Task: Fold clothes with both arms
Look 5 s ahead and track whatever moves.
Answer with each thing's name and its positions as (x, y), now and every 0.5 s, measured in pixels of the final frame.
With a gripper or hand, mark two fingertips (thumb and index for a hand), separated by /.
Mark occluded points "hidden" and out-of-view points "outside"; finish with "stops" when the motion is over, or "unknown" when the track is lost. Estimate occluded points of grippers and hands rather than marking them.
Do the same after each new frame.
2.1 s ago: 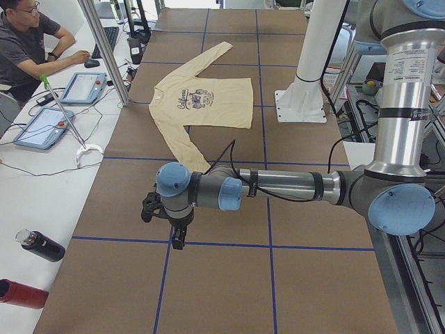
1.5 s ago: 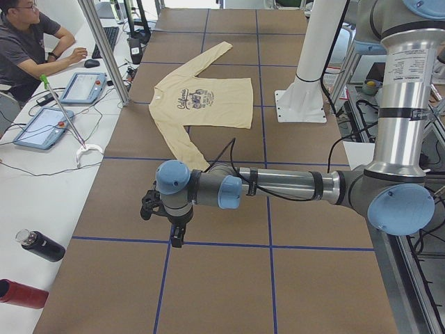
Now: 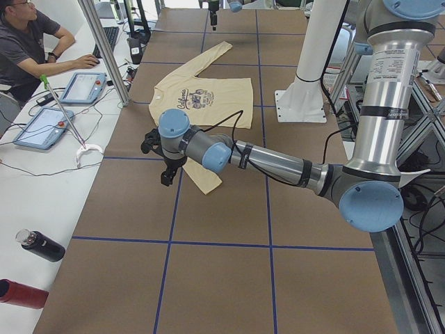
human hand on the right: (93, 56)/(100, 62) (93, 56)/(100, 62) (93, 56)/(100, 62) (93, 56)/(100, 62) (93, 56)/(100, 62) (93, 56)/(100, 62) (92, 56)/(98, 61) (88, 54)/(94, 58) (84, 52)/(89, 55) stops
robot's right gripper: (215, 32)/(213, 27) (218, 43)/(217, 38) (224, 44)/(223, 39) (227, 47)/(226, 41) (227, 48)/(227, 43) (227, 48)/(227, 43) (227, 45)/(227, 45) (224, 45)/(224, 45) (210, 47)/(210, 46) (196, 43)/(196, 42) (178, 48)/(178, 48)

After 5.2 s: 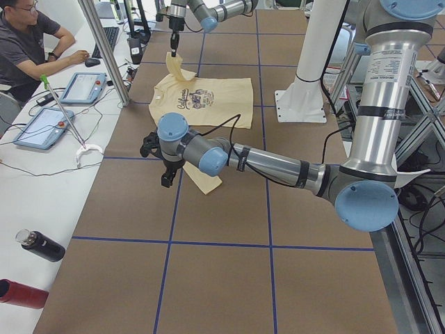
robot's left gripper: (170, 183)/(180, 164) (169, 186)/(180, 166) (167, 183)/(177, 164) (162, 180)/(172, 161) (159, 180)/(170, 160) (159, 179)/(169, 160) (161, 175)/(169, 156) (175, 182)/(179, 163) (195, 187)/(195, 169) (203, 191)/(202, 174) (206, 194)/(205, 178)
robot's right gripper: (174, 56)/(174, 56) (176, 76)/(176, 76) (180, 89)/(180, 89) (180, 95)/(180, 95) (177, 99)/(177, 98) (175, 101)/(177, 94) (174, 99)/(177, 92) (175, 92)/(180, 85) (179, 87)/(184, 81) (189, 71)/(191, 62) (195, 51)/(197, 43)

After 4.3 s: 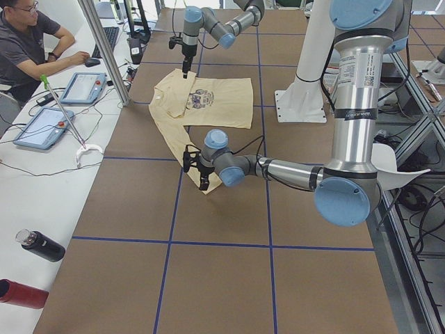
yellow long-sleeve shirt: (195, 114) (195, 114) (195, 114) (195, 114) (195, 114) (195, 113) (195, 111) (195, 109) (196, 103) stops
robot's left gripper: (201, 189)/(200, 172) (205, 194)/(204, 177) (209, 195)/(208, 180) (210, 196)/(210, 185) (211, 190)/(211, 186) (214, 181)/(214, 181) (214, 154)/(214, 154) (191, 111)/(191, 111) (180, 72)/(180, 71) (186, 54)/(186, 54) (180, 63)/(180, 63)
robot's right gripper: (186, 77)/(189, 70) (195, 55)/(196, 47) (196, 47)/(197, 39) (196, 46)/(197, 38) (196, 45)/(197, 38) (196, 45)/(197, 38) (204, 42)/(205, 34) (214, 35)/(214, 28) (219, 33)/(218, 25) stops

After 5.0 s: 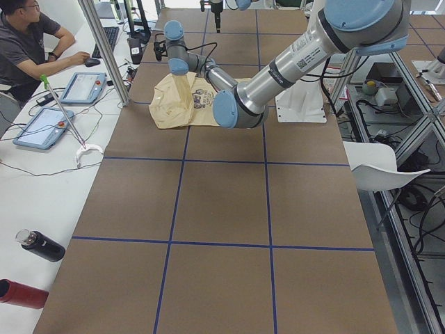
robot's left gripper: (179, 64)/(179, 64) (185, 69)/(184, 69) (199, 72)/(199, 71) (203, 72)/(203, 72) (203, 71)/(203, 67) (204, 74)/(203, 59) (205, 82)/(204, 67) (209, 94)/(208, 79) (214, 110)/(213, 94) (216, 117)/(215, 101) (218, 116)/(217, 101)
robot's right gripper: (219, 32)/(218, 25) (218, 33)/(218, 25) (218, 34)/(218, 26) (218, 34)/(218, 26) (218, 34)/(218, 26) (217, 35)/(217, 27) (213, 38)/(215, 31) (218, 54)/(221, 48) (232, 68)/(234, 62) (241, 77)/(243, 70) (244, 79)/(246, 71)

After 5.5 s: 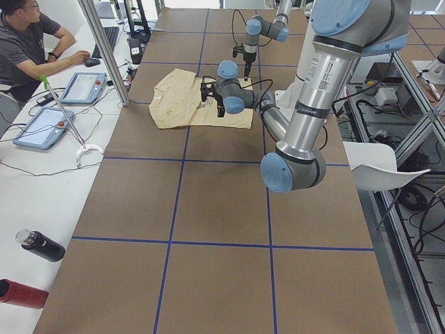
robot's left gripper: (219, 116)/(218, 101) (219, 116)/(218, 101) (219, 116)/(218, 100) (220, 115)/(219, 100) (221, 115)/(220, 100) (221, 116)/(220, 101) (226, 119)/(225, 104) (240, 127)/(238, 114) (248, 129)/(246, 118) stops

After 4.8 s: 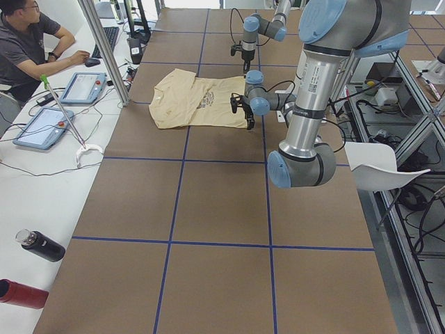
yellow long-sleeve shirt: (198, 101) (198, 101) (198, 101) (198, 100) (198, 99) (199, 99) (201, 98) (204, 97) (207, 97) (215, 97) (220, 97)
robot's left gripper: (249, 129)/(246, 119) (249, 131)/(246, 122) (249, 131)/(247, 123) (249, 129)/(248, 125) (248, 125)/(248, 125) (250, 116)/(250, 115) (253, 110)/(253, 110) (254, 106)/(254, 106) (263, 107)/(263, 107) (274, 109)/(274, 108) (267, 104)/(267, 103)
robot's right gripper: (246, 78)/(246, 78) (246, 78)/(246, 78) (246, 78)/(246, 78) (245, 78)/(245, 78) (245, 77)/(245, 77) (245, 76)/(246, 76) (248, 75)/(248, 75) (250, 72)/(250, 72) (260, 70)/(260, 70) (270, 70)/(270, 70) (262, 68)/(262, 68)

